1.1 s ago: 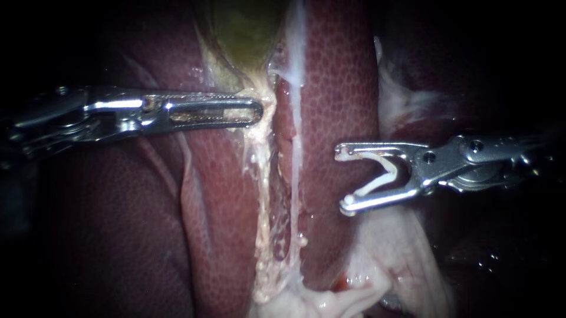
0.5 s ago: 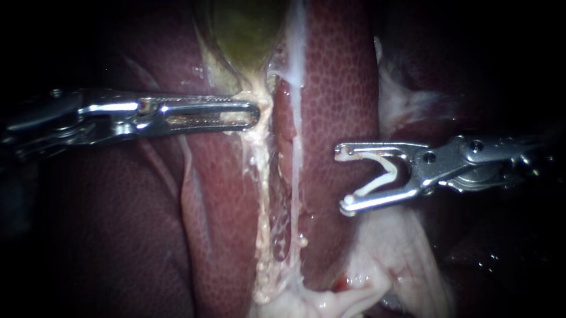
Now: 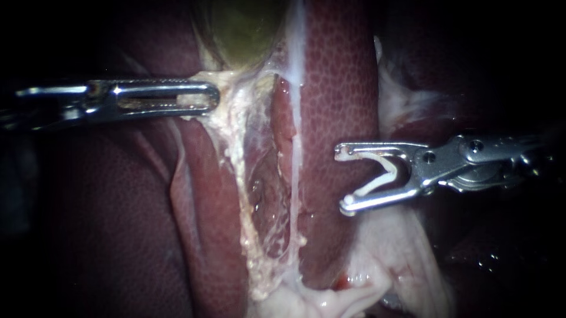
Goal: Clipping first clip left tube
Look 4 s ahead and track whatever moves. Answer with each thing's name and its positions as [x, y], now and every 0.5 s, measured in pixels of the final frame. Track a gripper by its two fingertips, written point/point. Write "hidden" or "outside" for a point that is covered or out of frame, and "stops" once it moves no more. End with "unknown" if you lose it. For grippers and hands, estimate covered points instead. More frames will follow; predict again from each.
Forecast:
white surgical clip: [371, 175] [371, 175] [324, 190] [270, 199] [252, 200] [243, 210] [237, 222] [233, 232] [233, 230]
cream-colored duct: [242, 184] [230, 178] [229, 179] [227, 180] [224, 180] [219, 181] [220, 182] [223, 182] [225, 181]
left gripper: [218, 92]/[218, 99] [196, 80]/[198, 88] [196, 81]/[198, 89] [198, 83]/[199, 90] stops
right gripper: [337, 151]/[341, 210] [336, 151]/[341, 210] [291, 166]/[295, 223] [242, 177]/[242, 231] [225, 178]/[223, 232] [221, 186]/[215, 242] [210, 202]/[212, 255] [199, 222]/[207, 259] [199, 232]/[203, 244]

